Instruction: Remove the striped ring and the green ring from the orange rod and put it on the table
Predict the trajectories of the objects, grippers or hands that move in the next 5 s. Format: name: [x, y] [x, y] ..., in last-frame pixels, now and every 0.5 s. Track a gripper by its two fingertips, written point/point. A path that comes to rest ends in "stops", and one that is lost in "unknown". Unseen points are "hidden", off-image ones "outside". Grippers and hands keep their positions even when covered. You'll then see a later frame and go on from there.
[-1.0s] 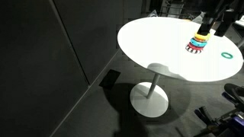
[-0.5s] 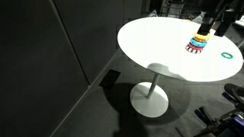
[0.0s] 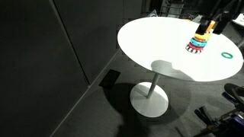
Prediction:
green and black-white striped ring: [205, 32] [205, 32] [205, 32] [205, 32] [205, 32] [205, 32] [205, 32] [205, 32] [205, 32] [204, 31] [204, 27]
black robot gripper: [200, 33]/[217, 33] [197, 28]/[215, 28] [195, 24]/[213, 23] [200, 25]/[215, 25] [201, 25]/[218, 27] [200, 25]/[218, 28] [199, 27]/[216, 30] [198, 28]/[215, 31] [197, 30]/[214, 31] [199, 30]/[211, 32] [199, 26]/[211, 28]

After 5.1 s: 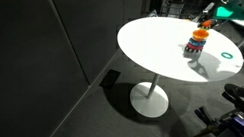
green and black-white striped ring: [204, 26] [208, 16] [216, 13] [221, 19] [221, 31] [219, 41] [216, 49] [214, 51] [210, 55] stops
black robot gripper: [199, 25]/[211, 27] [203, 15]/[214, 17] [211, 12]/[222, 13] [215, 18]/[227, 20] [215, 29]/[227, 32] [213, 40]/[225, 42] [210, 48]/[222, 50] [208, 50]/[221, 52] [204, 52]/[223, 51] [203, 52]/[221, 52] [208, 48]/[225, 47]

